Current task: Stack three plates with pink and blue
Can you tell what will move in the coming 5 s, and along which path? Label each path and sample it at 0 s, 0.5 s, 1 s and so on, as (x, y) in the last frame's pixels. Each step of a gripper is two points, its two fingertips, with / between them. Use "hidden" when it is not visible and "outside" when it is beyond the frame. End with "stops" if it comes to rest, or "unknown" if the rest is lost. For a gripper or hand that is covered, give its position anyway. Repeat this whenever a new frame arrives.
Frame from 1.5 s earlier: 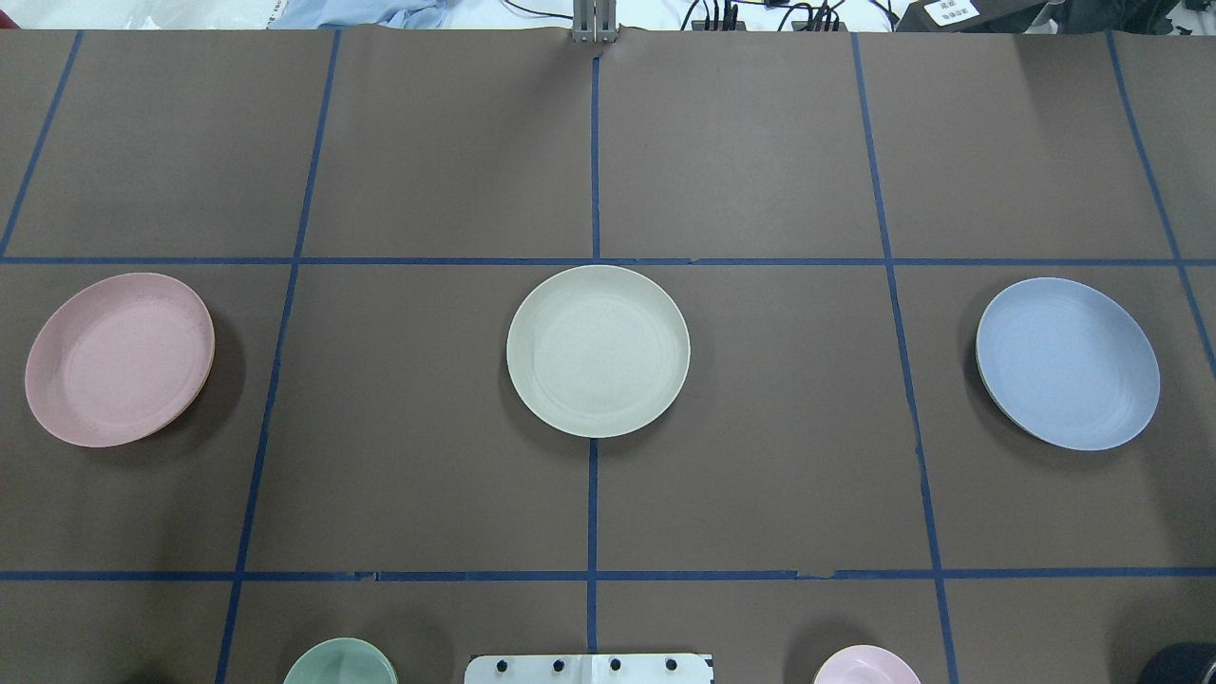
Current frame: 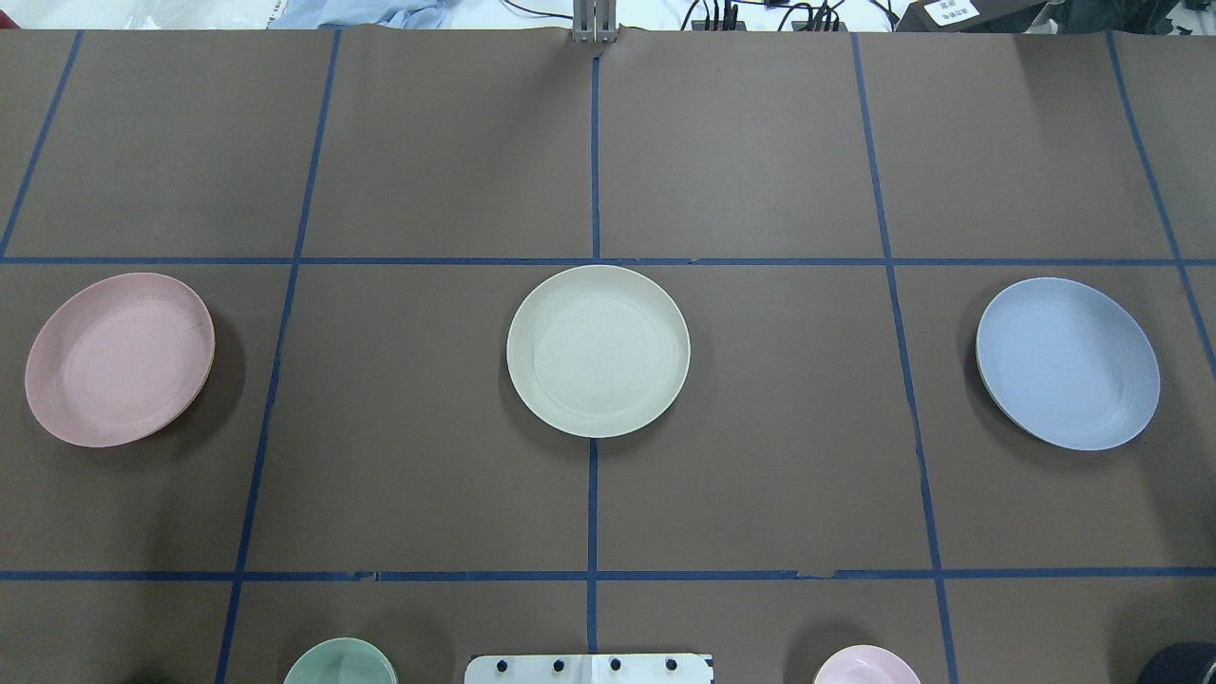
pink plate: (120, 359) (120, 359) (120, 359) (120, 359) (120, 359) (120, 359) (122, 362) (144, 373) (202, 369) (329, 329) (446, 305)
robot's left gripper: outside outside outside outside outside/(37, 315) (14, 330)/(64, 340) (41, 346)/(66, 352) (66, 346)/(70, 347) (105, 337)/(108, 338) (192, 280)/(195, 281) (391, 292)/(394, 292)

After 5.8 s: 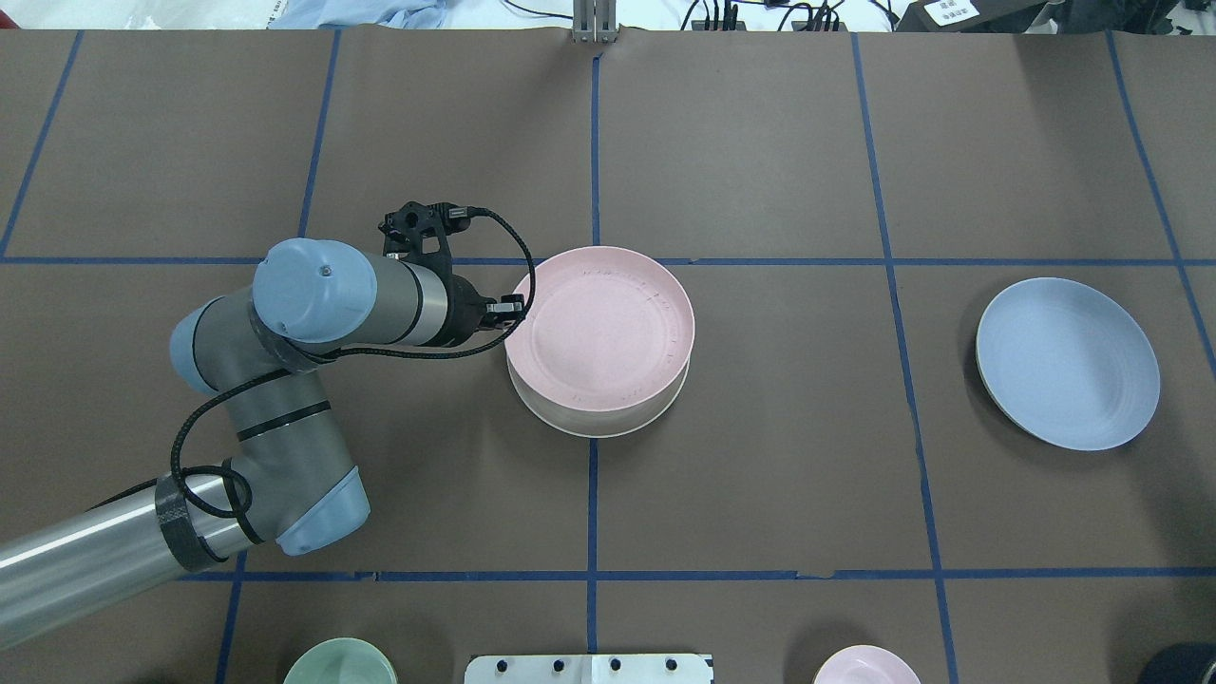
blue plate: (1068, 363) (1068, 363) (1068, 363) (1068, 363) (1068, 363) (1068, 363) (1068, 363) (1018, 336) (962, 307) (875, 277) (719, 291)
robot's left gripper: (508, 320)/(511, 320) (498, 327)/(528, 324) (411, 294)/(476, 308) (222, 202)/(285, 244) (82, 154)/(141, 210) (73, 153)/(132, 209) stops
robot's right gripper: outside outside outside outside (1208, 369)/outside (1144, 371)/(1198, 372) (1132, 376)/(1164, 376) (1139, 375)/(1145, 375) (1082, 330)/(1085, 330) (965, 277)/(968, 277) (810, 291)/(813, 292)

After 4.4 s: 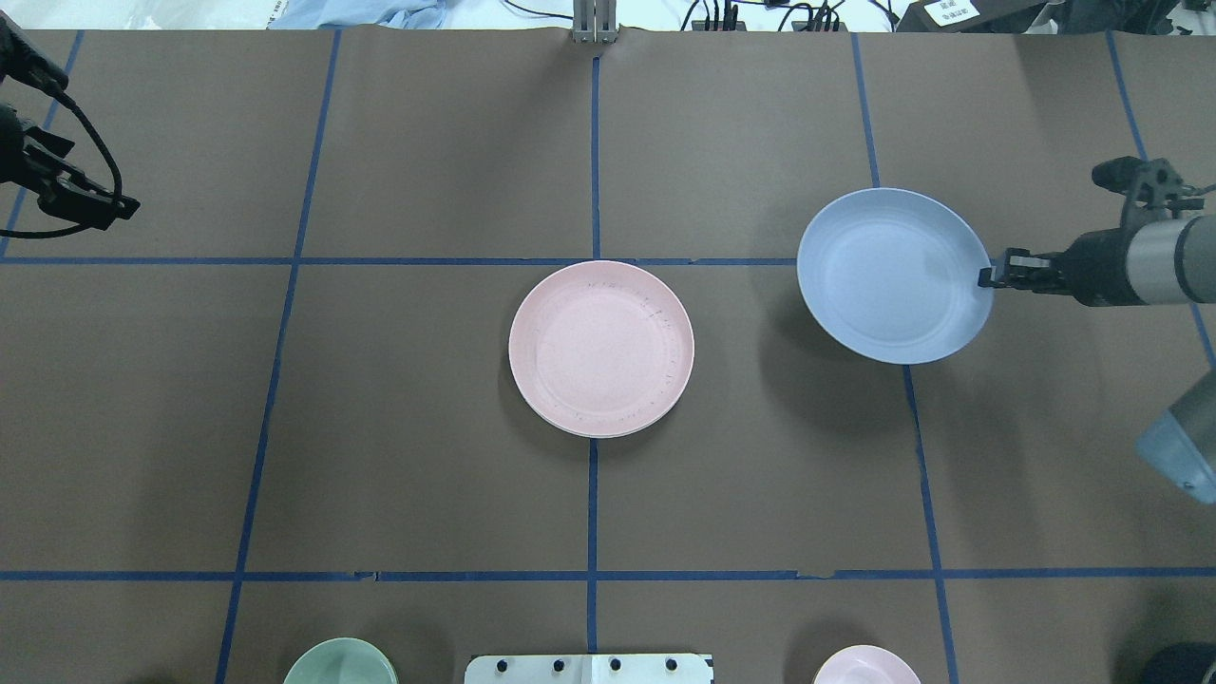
blue plate: (895, 276) (738, 289) (623, 310) (604, 335) stops
robot's left gripper: (72, 153)/(132, 209) (72, 153)/(132, 209) (72, 155)/(132, 210) (73, 157)/(132, 213) (72, 159)/(131, 214) (23, 183)/(85, 234) outside outside outside outside outside
robot's right gripper: (981, 279)/(984, 280) (832, 286)/(834, 287) (706, 330)/(709, 331) (687, 340)/(698, 344) (672, 306)/(736, 328) (784, 228)/(859, 239) (1017, 198)/(1096, 185) outside outside stops

